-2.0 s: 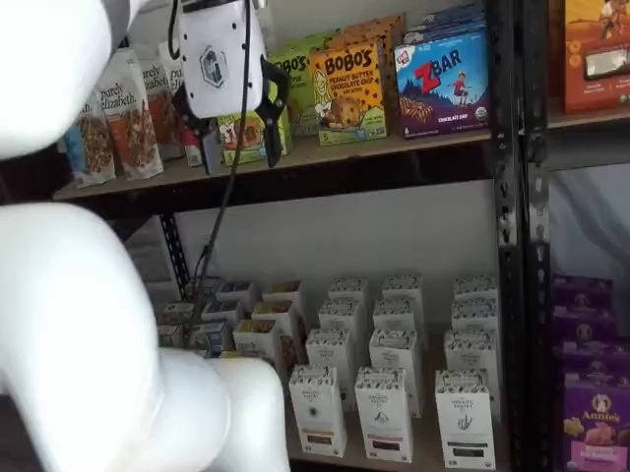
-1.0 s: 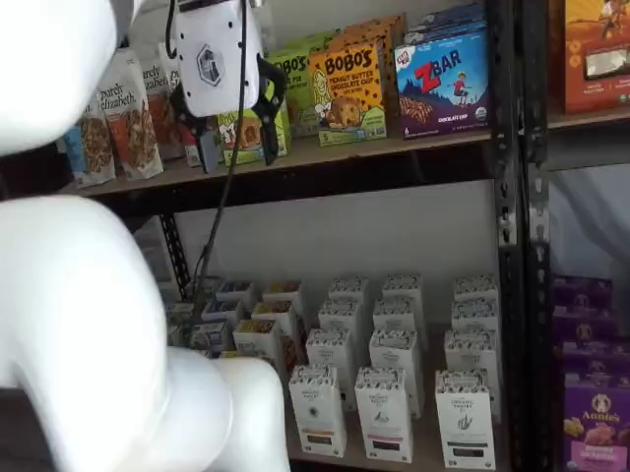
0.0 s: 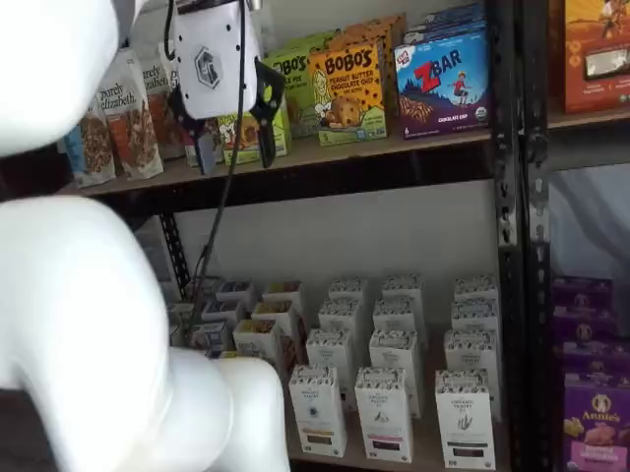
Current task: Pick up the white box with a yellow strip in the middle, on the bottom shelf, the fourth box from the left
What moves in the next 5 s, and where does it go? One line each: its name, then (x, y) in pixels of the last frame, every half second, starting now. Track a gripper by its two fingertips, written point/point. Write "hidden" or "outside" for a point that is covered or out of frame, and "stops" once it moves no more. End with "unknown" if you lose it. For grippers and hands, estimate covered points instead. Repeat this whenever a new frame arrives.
gripper: (210, 161)/(265, 155) (212, 161)/(268, 156) (211, 162)/(267, 155) (205, 164)/(261, 158) (202, 166)/(258, 160) (212, 183)/(266, 177) (236, 222)/(287, 219) (250, 246)/(298, 244) (256, 276)/(301, 273) (254, 299)/(297, 296) (248, 323)/(288, 323)

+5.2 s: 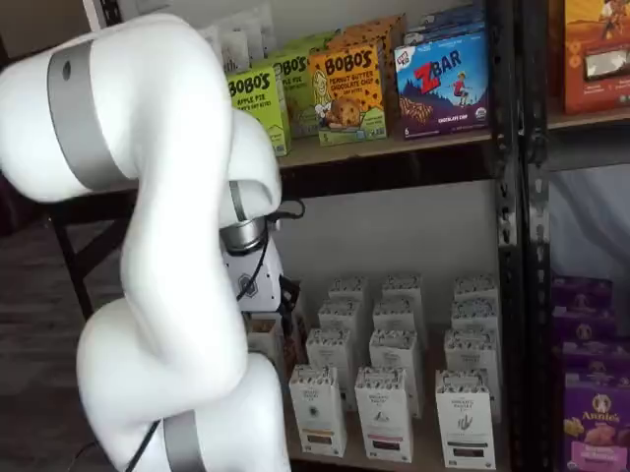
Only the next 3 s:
gripper: (249, 330)/(288, 330) (266, 346)/(303, 345) (281, 359)/(317, 357) (290, 369)/(325, 368) (302, 373)/(336, 372) (307, 371)/(340, 370) (305, 362)/(337, 360)

